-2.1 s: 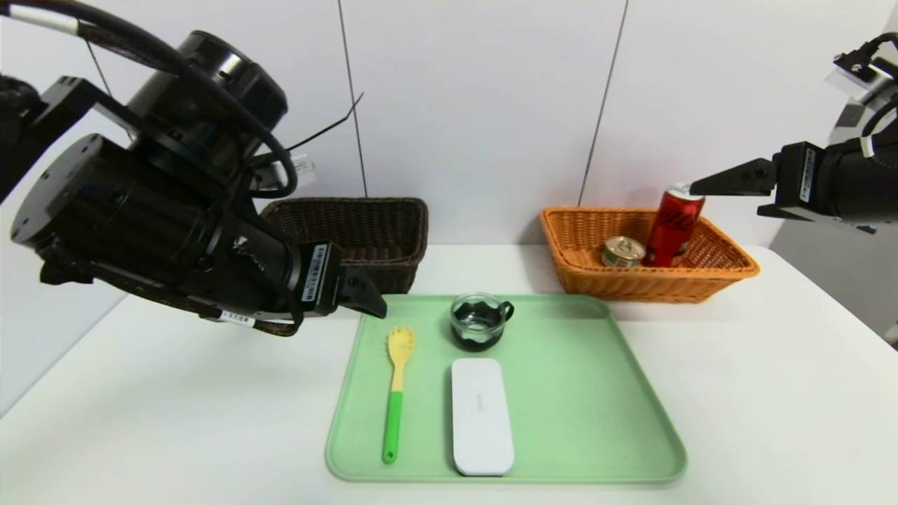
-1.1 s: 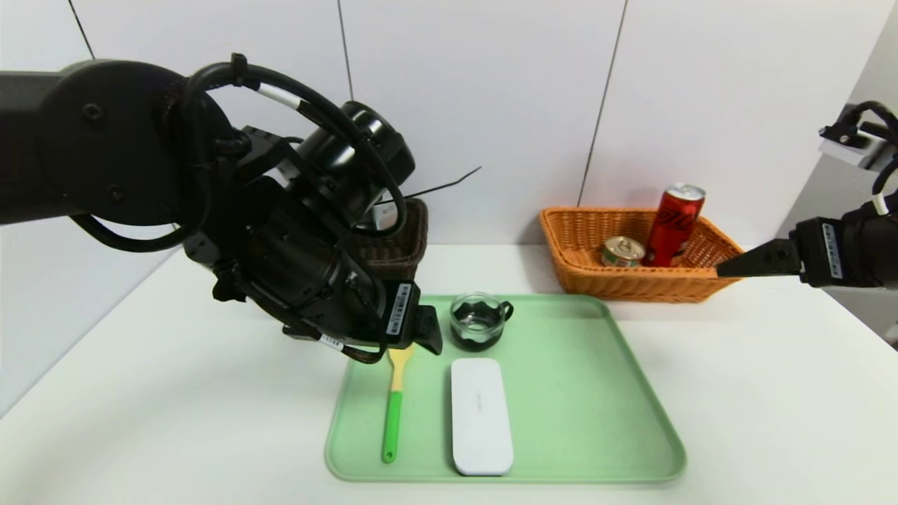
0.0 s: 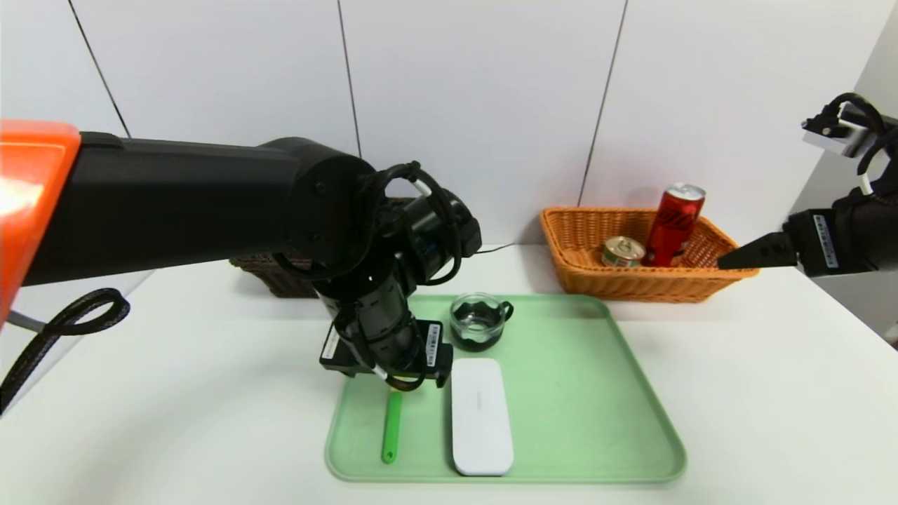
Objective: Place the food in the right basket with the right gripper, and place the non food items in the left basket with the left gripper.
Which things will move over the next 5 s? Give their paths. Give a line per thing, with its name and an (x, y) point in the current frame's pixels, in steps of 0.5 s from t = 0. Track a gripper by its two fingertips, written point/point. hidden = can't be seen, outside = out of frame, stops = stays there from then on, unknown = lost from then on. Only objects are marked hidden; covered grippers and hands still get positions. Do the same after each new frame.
pasta spoon with green handle: (396, 394) (396, 394) (396, 394) (396, 394) (396, 394) (396, 394) (394, 394) (395, 388) (431, 367) (450, 283) (371, 165)
robot's left gripper: (357, 371)/(437, 378) (370, 374)/(448, 379) (367, 382)/(444, 385) (363, 386)/(438, 387) (362, 388)/(436, 390) (362, 390)/(436, 391) (379, 392)/(414, 393) (394, 390)/(398, 390) (432, 361)/(437, 361) (459, 280)/(464, 279) (368, 164)/(372, 162)
robot's right gripper: (726, 266)/(801, 260) (736, 264)/(814, 260) (742, 266)/(820, 263) (744, 271)/(823, 268) stops

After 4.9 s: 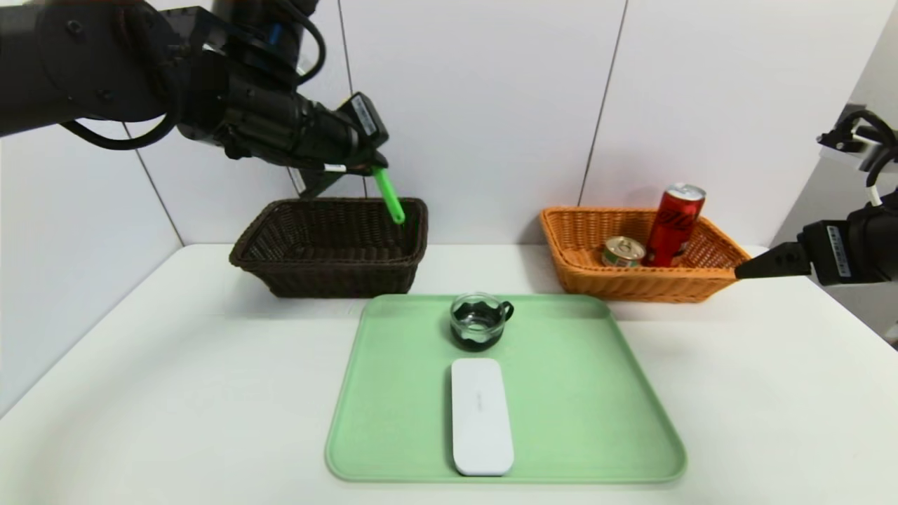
pasta spoon with green handle: (375, 161) (350, 189) (334, 213) (336, 234) (345, 252) (345, 252) (345, 252) (345, 252) hidden hidden hidden
robot's left gripper: (380, 168)/(383, 166) (339, 187)/(341, 184) (339, 219)/(341, 216) (335, 228)/(337, 226) (326, 246)/(347, 219) (339, 181)/(376, 141) (383, 255)/(458, 238) (401, 337)/(489, 347) (426, 372)/(514, 388) (433, 386)/(519, 404) (439, 389)/(519, 407)
robot's right gripper: (743, 275)/(822, 272) (741, 274)/(820, 271) (744, 277)/(824, 273) (744, 279)/(824, 275) (741, 282)/(820, 279) (740, 283)/(819, 280) (739, 286)/(818, 283) (734, 304)/(813, 303) (705, 247)/(776, 239) (693, 220)/(767, 209) (697, 247)/(770, 234)

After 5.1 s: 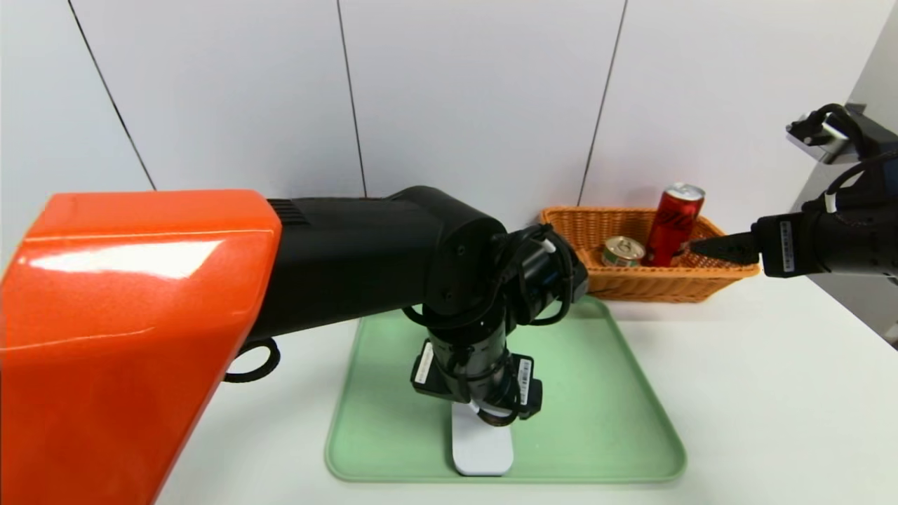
flat white case: (481, 415) (481, 415) (481, 415) (481, 415) (481, 415) (476, 415) (464, 369) (450, 299) (435, 229) (395, 215) (346, 221)
robot's left gripper: (439, 389)/(519, 407) (438, 381)/(515, 391) (435, 386)/(513, 396) (436, 391)/(513, 400) (437, 394)/(515, 403) (453, 400)/(503, 405) (464, 397)/(510, 401) (511, 377)/(564, 378) (457, 231)/(499, 214) (339, 199)/(370, 179) (310, 218)/(339, 200)
robot's right gripper: (698, 249)/(771, 236) (701, 262)/(774, 249) (702, 264)/(776, 250) (702, 265)/(776, 252) (702, 266)/(776, 253) (700, 267)/(774, 254) (699, 266)/(772, 253) (698, 276)/(771, 262) stops

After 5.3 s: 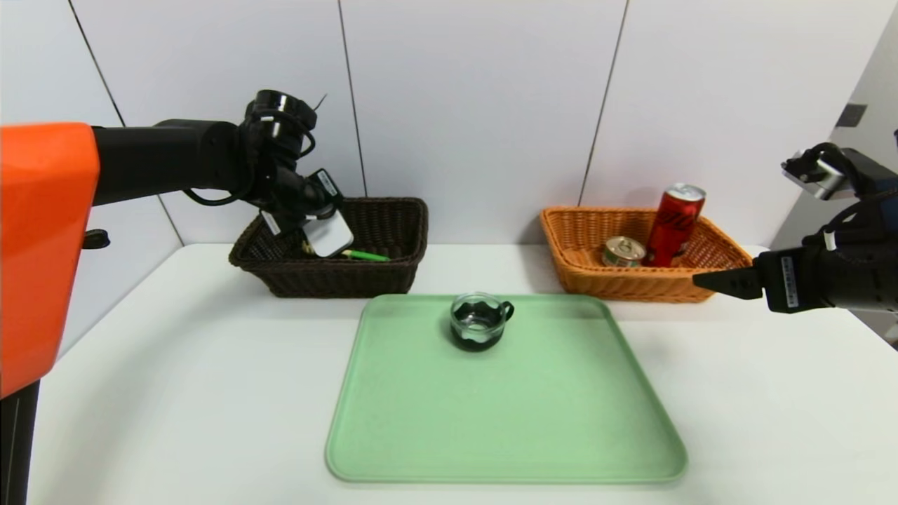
flat white case: (320, 224) (328, 237) (335, 250) (335, 250) (335, 250) (335, 250) (335, 250) (335, 250) (335, 250) hidden hidden
robot's left gripper: (310, 224)/(337, 206) (312, 230)/(339, 212) (307, 237)/(343, 215) (307, 209)/(353, 181) (364, 207)/(427, 183) (401, 289)/(482, 270) (416, 316)/(493, 301) (420, 312)/(492, 303) (419, 305)/(488, 300) (411, 303)/(475, 302) (415, 307)/(478, 306)
robot's right gripper: (700, 282)/(773, 267) (701, 286)/(773, 271) (702, 289)/(775, 274) (704, 292)/(777, 277) (706, 292)/(779, 276) (710, 296)/(783, 281) (709, 307)/(783, 292) (707, 311)/(780, 295) (709, 321)/(782, 305) stops

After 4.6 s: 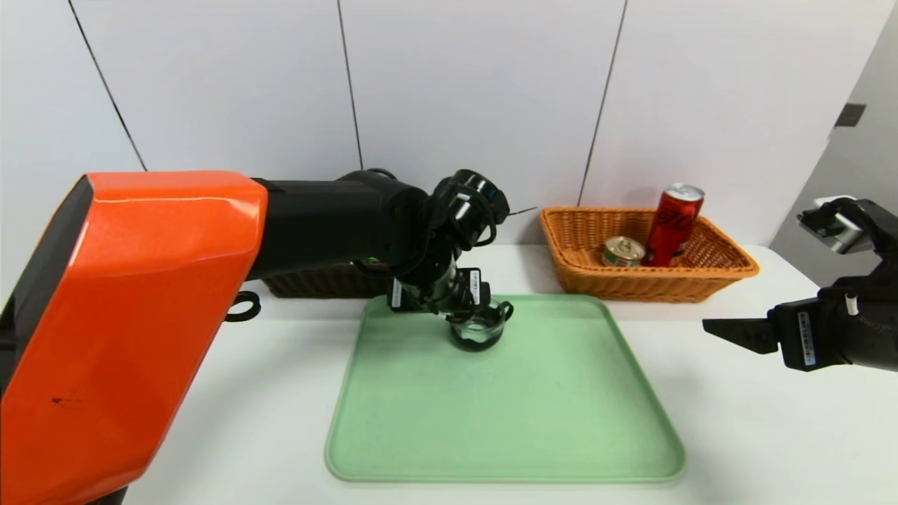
glass cup with black handle: (480, 321) (480, 321) (480, 321) (480, 321) (481, 317) (484, 307) (427, 264) (369, 221) (351, 220) (359, 224) (369, 224)
robot's left gripper: (412, 303)/(476, 302) (416, 307)/(479, 307) (419, 310)/(482, 311) (436, 312)/(472, 312) (452, 313)/(455, 313) (463, 304)/(466, 304) (470, 208)/(474, 206) (356, 188)/(359, 186) (326, 232)/(329, 231) (340, 225)/(343, 224) (350, 225)/(353, 224)

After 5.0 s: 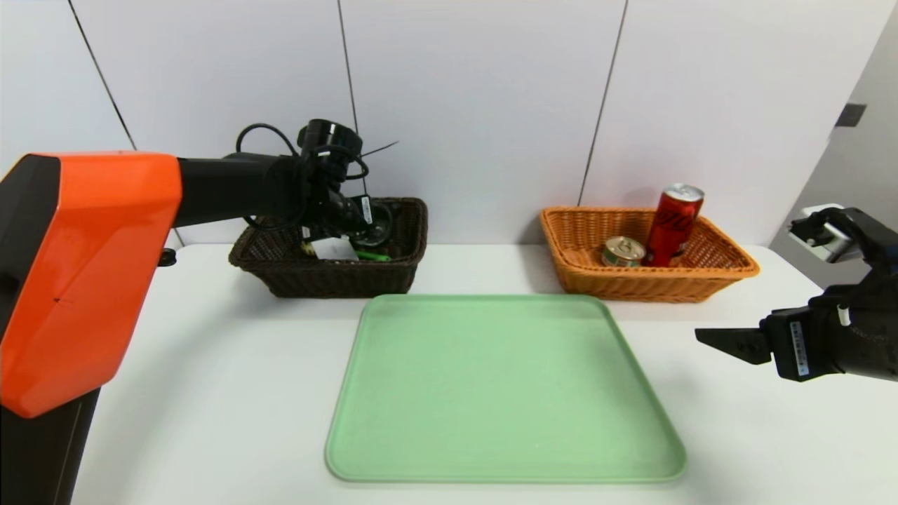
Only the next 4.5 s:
glass cup with black handle: (369, 224) (374, 236) (379, 243) stops
robot's left gripper: (350, 225)/(353, 224) (354, 236)/(357, 236) (339, 228)/(372, 222) (287, 175)/(347, 171) (40, 159)/(147, 144) outside outside outside outside outside
robot's right gripper: (703, 335)/(775, 316) (698, 336)/(768, 317) (690, 328)/(759, 309) (687, 301)/(757, 284) (732, 249)/(817, 235) (872, 294)/outside outside outside outside outside

